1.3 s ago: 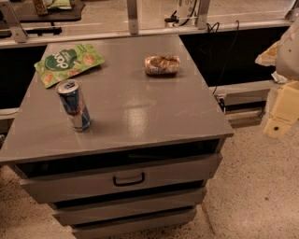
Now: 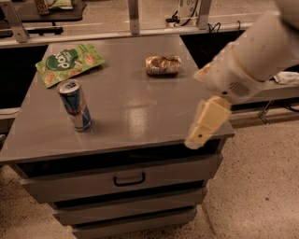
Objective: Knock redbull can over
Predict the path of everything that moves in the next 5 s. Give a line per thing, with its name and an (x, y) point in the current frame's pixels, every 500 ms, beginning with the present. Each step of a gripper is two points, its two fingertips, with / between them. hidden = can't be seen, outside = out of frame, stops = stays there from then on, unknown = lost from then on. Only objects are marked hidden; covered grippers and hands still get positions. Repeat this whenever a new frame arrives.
blue and silver Red Bull can: (75, 105) (75, 105) (75, 105) (75, 105) (75, 105) (75, 105) (75, 105) (74, 105) (70, 101) (69, 93) (71, 88)
robot gripper: (190, 146)/(194, 75) (160, 144)/(169, 75) (139, 142)/(152, 75) (124, 140)/(138, 75) (108, 138)/(125, 75) (82, 135)/(103, 75) (64, 132)/(88, 75) (54, 127)/(79, 73) (56, 112)/(82, 63) (64, 93)/(88, 51) (77, 84)/(100, 47)

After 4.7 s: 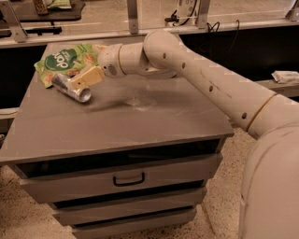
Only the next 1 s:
robot gripper: (68, 86)/(93, 47) (85, 86)/(107, 46) (110, 91)/(125, 44)

